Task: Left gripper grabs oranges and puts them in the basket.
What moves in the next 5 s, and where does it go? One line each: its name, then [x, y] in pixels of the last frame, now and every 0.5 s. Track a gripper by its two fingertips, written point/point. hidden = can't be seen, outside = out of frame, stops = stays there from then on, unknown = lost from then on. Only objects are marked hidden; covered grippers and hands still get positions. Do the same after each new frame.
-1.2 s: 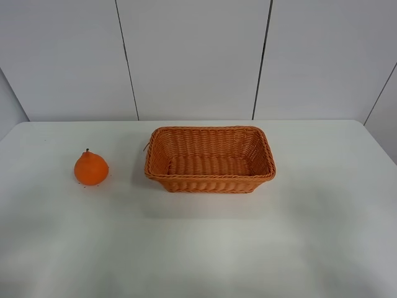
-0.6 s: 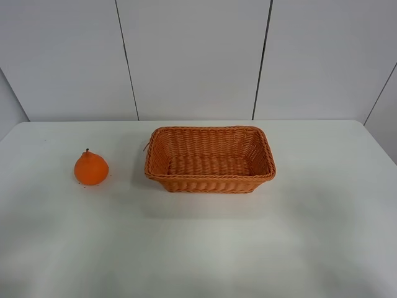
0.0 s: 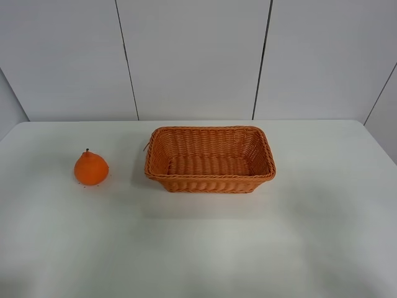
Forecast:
orange with stem: [91, 168] [91, 168] [91, 168] [90, 169] [89, 170] [83, 138] [105, 116] [167, 130] [202, 154] [204, 162] [205, 158]
black robot gripper: outside outside [70, 146]/[97, 145] [73, 151]/[94, 153] [77, 158]/[91, 163] [69, 125]/[84, 132] [92, 102]/[106, 109] [158, 115]/[170, 123] [193, 142]/[207, 150] [186, 150]/[212, 159] [167, 119]/[196, 126]

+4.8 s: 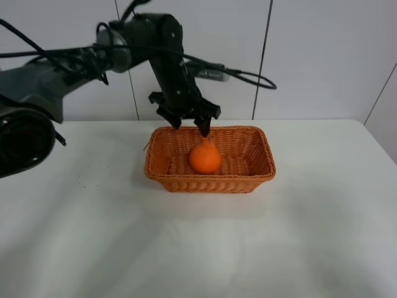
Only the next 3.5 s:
black robot gripper: [177, 129]/[205, 136] [150, 110]/[179, 116] [88, 103]/[116, 103] [53, 103]/[86, 102] [14, 96]/[55, 95] outside outside outside

